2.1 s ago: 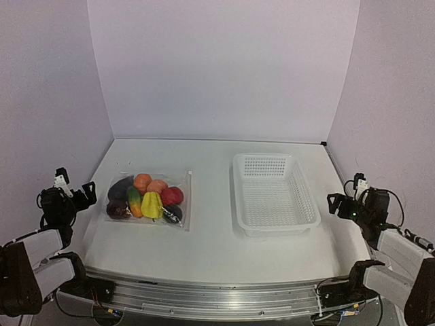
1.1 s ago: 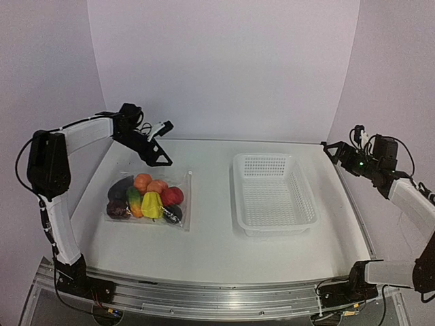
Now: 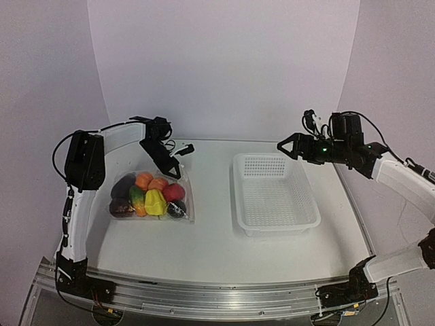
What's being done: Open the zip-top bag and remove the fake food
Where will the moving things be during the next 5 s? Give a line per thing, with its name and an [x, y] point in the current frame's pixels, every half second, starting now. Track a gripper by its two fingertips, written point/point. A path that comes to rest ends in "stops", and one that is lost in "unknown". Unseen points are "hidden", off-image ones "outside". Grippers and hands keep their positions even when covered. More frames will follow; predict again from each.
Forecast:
clear zip-top bag of fake food: [151, 196] [153, 179] [154, 177] [160, 177] [173, 177] [190, 175] [181, 175] [176, 173] [171, 174] [172, 180] [171, 182]
red fake tomato: [174, 193] [165, 174] [161, 170] [164, 171] [171, 177] [187, 173] [180, 173] [175, 171] [176, 171] [177, 178] [177, 179]
dark round fake mangosteen: [177, 209] [175, 195] [175, 190] [181, 189] [196, 190] [220, 177] [216, 177] [211, 179] [204, 183] [202, 190] [202, 191]
pink fake peach: [158, 185] [153, 172] [151, 168] [154, 171] [161, 176] [177, 183] [171, 181] [165, 178] [160, 177] [160, 180] [160, 181]
robot's left gripper: [179, 178]/[179, 178] [159, 148]/[159, 148] [154, 146]/[154, 146] [154, 144]/[154, 144] [135, 126]/[141, 148] [146, 129]/[139, 155] [157, 122]/[146, 144] [159, 136]/[159, 136] [160, 137]/[160, 137] [164, 149]/[164, 149] [164, 149]/[164, 149]
robot's right gripper: [277, 146]/[295, 151] [197, 139]/[215, 137] [163, 162]/[180, 151] [168, 158]/[168, 157] [183, 160]/[183, 160] [189, 145]/[189, 144] [186, 149]/[186, 149] [185, 151]/[185, 150] [186, 154]/[189, 130] [166, 133]/[173, 122] [154, 136]/[161, 128]

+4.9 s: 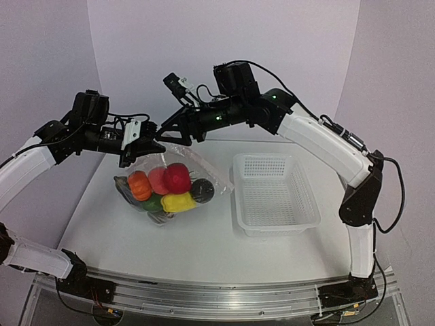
clear zip-top bag of fake food: [171, 181] [171, 185] [175, 188] [178, 190] [180, 190] [180, 188] [174, 190] [171, 188] [163, 186] [162, 181] [154, 179]
red fake tomato: [177, 179] [177, 181] [182, 185] [184, 187] [187, 186] [186, 184] [183, 185] [180, 182] [174, 182] [173, 176] [166, 175]
dark round fake mangosteen: [202, 191] [202, 193] [208, 192] [211, 192] [213, 189] [213, 190] [208, 191] [205, 188] [198, 189] [197, 182] [190, 184]
pink fake peach: [160, 181] [160, 184] [165, 188] [168, 190] [170, 190] [169, 188] [164, 190] [161, 187] [154, 187] [153, 180] [146, 180]
robot's left gripper: [164, 149]/[164, 149] [164, 149]/[164, 149] [165, 147]/[162, 171] [168, 142]/[166, 150] [167, 148]/[167, 148] [167, 143]/[167, 143] [168, 143]/[168, 143] [167, 139]/[167, 139] [165, 137]/[165, 137] [162, 132]/[162, 132] [156, 127]/[156, 127]
robot's right gripper: [156, 137]/[163, 128] [154, 136]/[155, 135] [160, 142]/[160, 142] [162, 144]/[162, 143] [164, 144]/[164, 143] [169, 141]/[169, 141] [174, 143]/[175, 142] [177, 143]/[177, 142] [184, 150]/[184, 149] [192, 158]/[192, 158] [207, 171]/[207, 170]

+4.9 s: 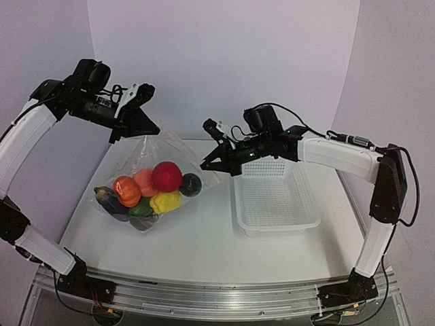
clear zip-top bag of fake food: [155, 181] [152, 175] [153, 187] [154, 197] [155, 197] [155, 197] [155, 198] [155, 197] [177, 178] [204, 153] [192, 161]
red fake tomato: [167, 177] [163, 171] [164, 182] [164, 191] [164, 193] [164, 194] [164, 194] [164, 193] [179, 177] [195, 156] [179, 163]
dark round fake mangosteen: [190, 185] [188, 180] [188, 188] [189, 196] [189, 198] [189, 201] [188, 203] [188, 200] [200, 184] [210, 166] [194, 170]
pink fake peach: [146, 182] [145, 175] [145, 186] [145, 194] [146, 195] [146, 195] [146, 195] [146, 195] [172, 176] [207, 151] [191, 157]
robot's left gripper: [158, 130]/[158, 130] [152, 123]/[152, 123] [151, 129]/[151, 129] [147, 158]/[147, 158] [148, 158]/[148, 158] [148, 158]/[148, 158] [149, 157]/[149, 157] [149, 157]/[149, 157] [155, 131]/[153, 157] [139, 93]/[151, 101] [141, 148]/[156, 145]
robot's right gripper: [203, 167]/[204, 166] [216, 179]/[217, 178] [222, 186]/[227, 178] [205, 165]/[212, 150] [192, 172]/[198, 159] [186, 174]/[191, 162] [186, 184]/[190, 171] [178, 178]/[181, 169] [177, 158]/[177, 158] [198, 125]/[199, 125] [179, 130]/[180, 130]

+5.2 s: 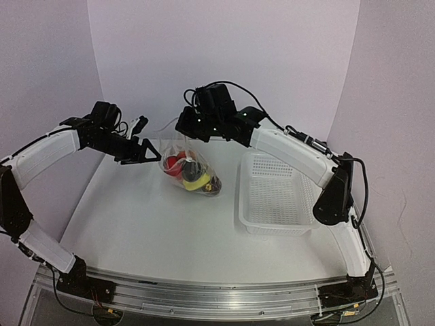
clear zip-top bag of fake food: [188, 163] [179, 165] [164, 162] [136, 138] [164, 192] [167, 192] [167, 192] [167, 192] [166, 191] [163, 188] [162, 186]
red fake tomato: [174, 166] [165, 169] [155, 153] [136, 134] [174, 186] [177, 187] [177, 186] [177, 186] [176, 185] [173, 181] [170, 178]
dark round fake mangosteen: [192, 171] [184, 175] [164, 165] [147, 154] [180, 207] [181, 206] [181, 206] [180, 206] [181, 205] [180, 201] [179, 199]
pink fake peach: [185, 159] [177, 160] [168, 156] [144, 133] [174, 177] [175, 179] [175, 179] [175, 179] [175, 178] [170, 178] [169, 177]
robot's left gripper: [145, 160]/[159, 158] [147, 158]/[158, 154] [140, 134]/[140, 134] [146, 121]/[146, 121] [172, 172]/[172, 172] [182, 174]/[182, 174] [182, 174]/[182, 174] [181, 173]/[181, 173] [182, 171]/[182, 171] [180, 168]/[180, 168] [184, 165]/[184, 165]
robot's right gripper: [178, 126]/[178, 126] [169, 128]/[169, 128] [169, 129]/[169, 129] [168, 154]/[168, 154] [200, 190]/[203, 191] [182, 187]/[193, 178] [174, 200]/[181, 182] [180, 197]/[185, 176] [180, 193]/[184, 178] [172, 192]/[179, 173] [169, 186]/[181, 166]

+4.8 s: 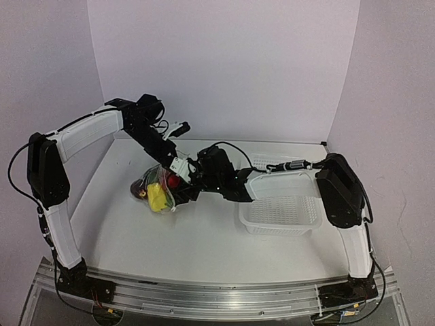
clear zip-top bag of fake food: [162, 186] [163, 186] [165, 185] [168, 183] stops
red fake tomato: [171, 179] [170, 177] [174, 177] [182, 177] [236, 168] [273, 169] [260, 180] [254, 181] [253, 183] stops
pink fake peach: [169, 177] [169, 176] [171, 176] [178, 178] [180, 182] stops
robot's right gripper: [169, 189]/[178, 169] [168, 185]/[180, 166] [170, 184]/[180, 169] [184, 187]/[195, 174] [213, 158]/[230, 152] [272, 170]/[289, 170] [250, 179]/[266, 177] [245, 179]/[260, 176] [239, 161]/[261, 153] [178, 184]/[190, 178] [180, 193]/[192, 188]

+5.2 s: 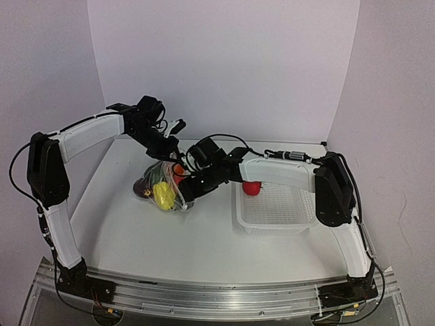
clear zip-top bag of fake food: [167, 183] [163, 192] [162, 197] [163, 199] [166, 197] [168, 196] [168, 194] [165, 192] stops
dark round fake mangosteen: [184, 200] [183, 204] [180, 210] [185, 207] [210, 171] [258, 177] [291, 205] [287, 221] [290, 220] stops
pink fake peach: [180, 183] [177, 188] [175, 195] [176, 198] [179, 194] [179, 193] [180, 190] [178, 190] [174, 188] [172, 191] [171, 194]
robot's left gripper: [181, 162]/[181, 162] [181, 174]/[181, 174] [177, 191]/[177, 191] [178, 193]/[178, 193] [180, 186]/[180, 186] [181, 183]/[181, 183] [181, 176]/[181, 176] [179, 177]/[179, 177] [176, 175]/[176, 175] [184, 175]/[184, 175] [167, 162]/[182, 163]
robot's right gripper: [179, 197]/[193, 191] [174, 207]/[190, 198] [170, 216]/[182, 204] [177, 216]/[184, 209] [184, 176]/[194, 167] [265, 172]/[278, 170] [240, 165]/[263, 158] [174, 188]/[182, 181] [169, 188]/[180, 180] [160, 196]/[173, 190] [160, 193]/[173, 189]

